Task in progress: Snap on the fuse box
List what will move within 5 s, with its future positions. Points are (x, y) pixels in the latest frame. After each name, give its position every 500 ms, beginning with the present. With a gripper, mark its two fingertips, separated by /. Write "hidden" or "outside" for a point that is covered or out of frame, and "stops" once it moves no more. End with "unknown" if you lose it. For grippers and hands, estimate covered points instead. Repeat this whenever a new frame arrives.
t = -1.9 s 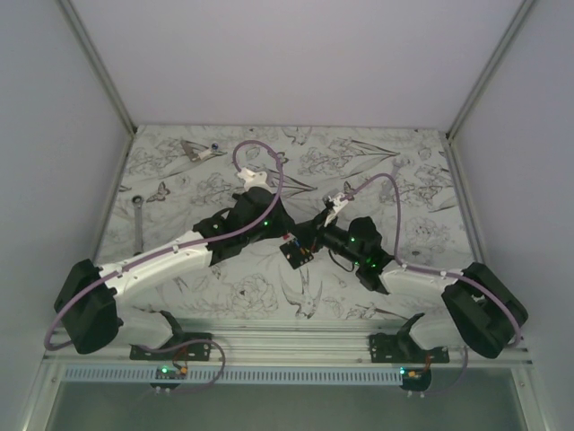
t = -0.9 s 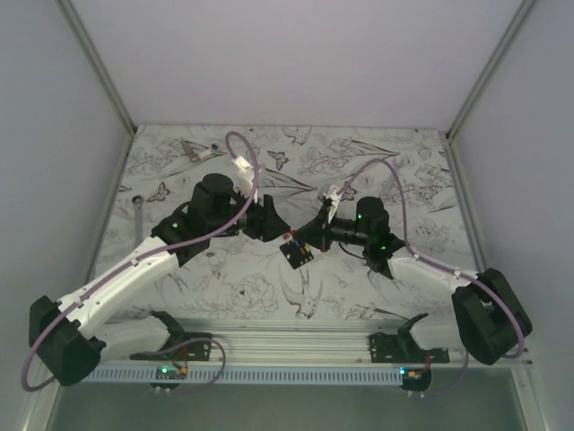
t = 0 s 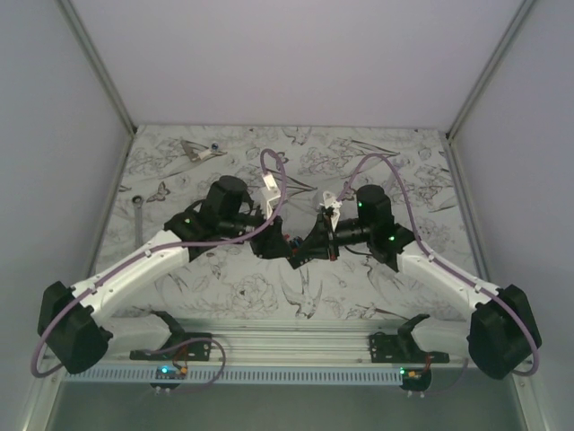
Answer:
robot's left gripper: (290, 248)/(293, 254) (294, 255)/(294, 256) (289, 247)/(289, 247) (270, 244)/(271, 244) (270, 252)/(271, 252) (274, 248)/(275, 248) (289, 243)/(290, 243) stops
robot's right gripper: (294, 253)/(294, 253) (294, 256)/(294, 256) (294, 254)/(296, 238) (314, 235)/(323, 232) (312, 250)/(315, 249) (304, 260)/(307, 259) (307, 251)/(311, 251) (301, 245)/(304, 245) (307, 244)/(321, 242) (315, 242)/(342, 239) (322, 238)/(349, 236)

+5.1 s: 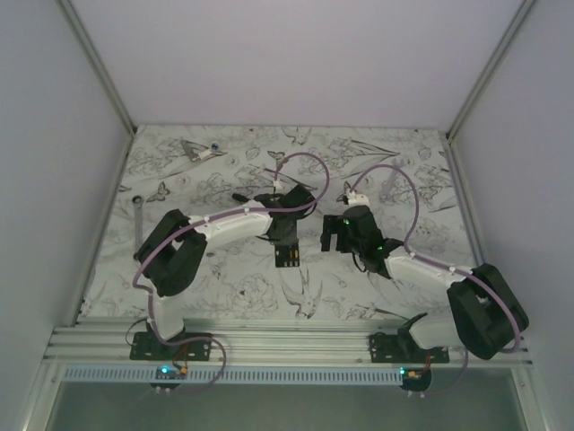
robot's left gripper: (286, 244)/(287, 244) (286, 244)/(287, 244) (286, 248)/(287, 248) (285, 248)/(286, 248) (286, 248)/(287, 248) (287, 248)/(288, 248) (287, 248)/(288, 248) (281, 251)/(285, 251) (275, 247)/(282, 246) (225, 256)/(250, 247) (215, 264)/(242, 251)
robot's right gripper: (322, 238)/(350, 236) (325, 236)/(353, 235) (326, 237)/(353, 236) (326, 236)/(354, 235) (325, 240)/(352, 237) (324, 240)/(352, 237) (324, 240)/(352, 237) (324, 240)/(351, 237) (321, 243)/(348, 238) (286, 242)/(303, 234) (278, 247)/(286, 242)

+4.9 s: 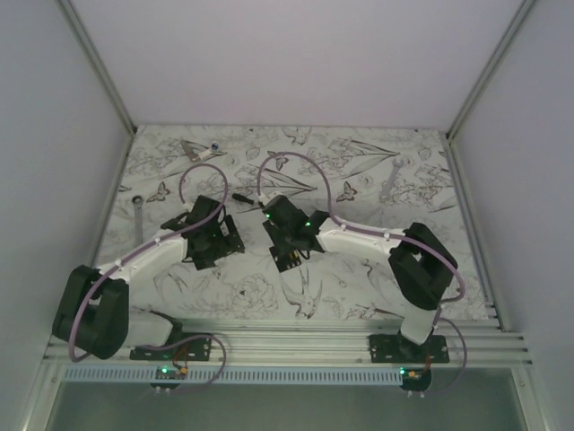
black fuse box: (285, 257) (285, 257) (286, 255) (287, 251) (297, 256) (303, 260) stops
robot's right gripper: (279, 247)/(287, 242) (279, 246)/(283, 244) (281, 247)/(281, 247) (282, 246)/(282, 246) (290, 246)/(291, 246) (301, 255)/(301, 255) (299, 256)/(304, 253) (285, 245)/(298, 236) (282, 242)/(295, 234) (279, 235)/(288, 229) (282, 235)/(286, 233)

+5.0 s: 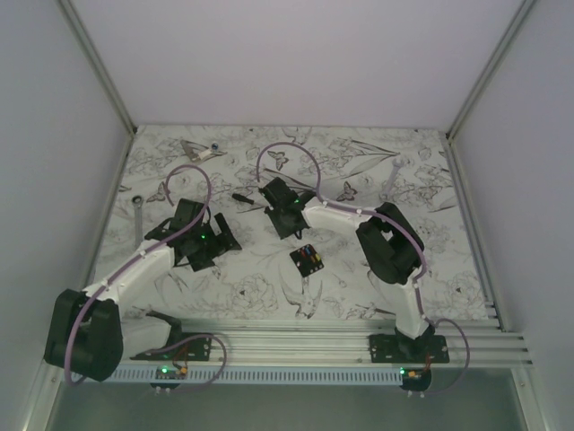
small red fuse: hidden hidden hidden (269, 239) (270, 239) (270, 237) (270, 226) (274, 218) (278, 215) (281, 215) (289, 218)
robot's left gripper: (214, 263)/(240, 247) (225, 262)/(248, 246) (248, 248)/(262, 234) (265, 238)/(269, 234) (269, 237)/(270, 235) (270, 235)/(271, 235) (266, 221)/(267, 221) (272, 211)/(272, 211) (275, 209)/(275, 209) (277, 208)/(277, 208) (265, 219)/(272, 217)
robot's right gripper: (282, 235)/(286, 233) (286, 244)/(289, 241) (275, 242)/(278, 239) (269, 243)/(271, 239) (269, 244)/(271, 240) (270, 242)/(273, 236) (274, 233)/(283, 226) (279, 220)/(283, 217) (281, 216)/(283, 213) (279, 215)/(280, 215) (290, 214)/(290, 214)

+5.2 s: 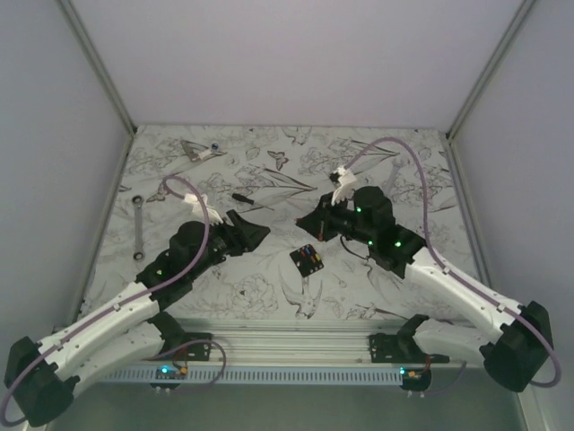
robot's left gripper: (254, 230)/(268, 227) (229, 250)/(256, 244) (219, 254)/(247, 244) (212, 253)/(240, 242) stops
robot's right gripper: (298, 221)/(298, 221) (311, 260)/(311, 260) (309, 263)/(309, 263) (308, 260)/(308, 260) (307, 262)/(307, 262) (307, 258)/(307, 258) (305, 253)/(305, 253) (305, 253)/(305, 253) (300, 252)/(303, 250) (305, 256)/(308, 254) (314, 242)/(333, 234)

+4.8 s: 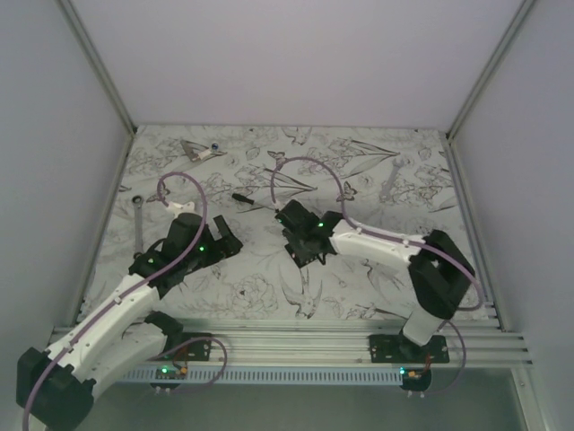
robot's right gripper: (302, 255)/(310, 250) (350, 244)/(381, 242) (379, 252)/(409, 261) (363, 263)/(391, 269) (332, 251)/(360, 248) (339, 257)/(368, 254) (340, 258)/(369, 255) (305, 235)/(313, 233) (306, 240)/(307, 239) (304, 238)/(309, 237) (300, 233)/(302, 233)

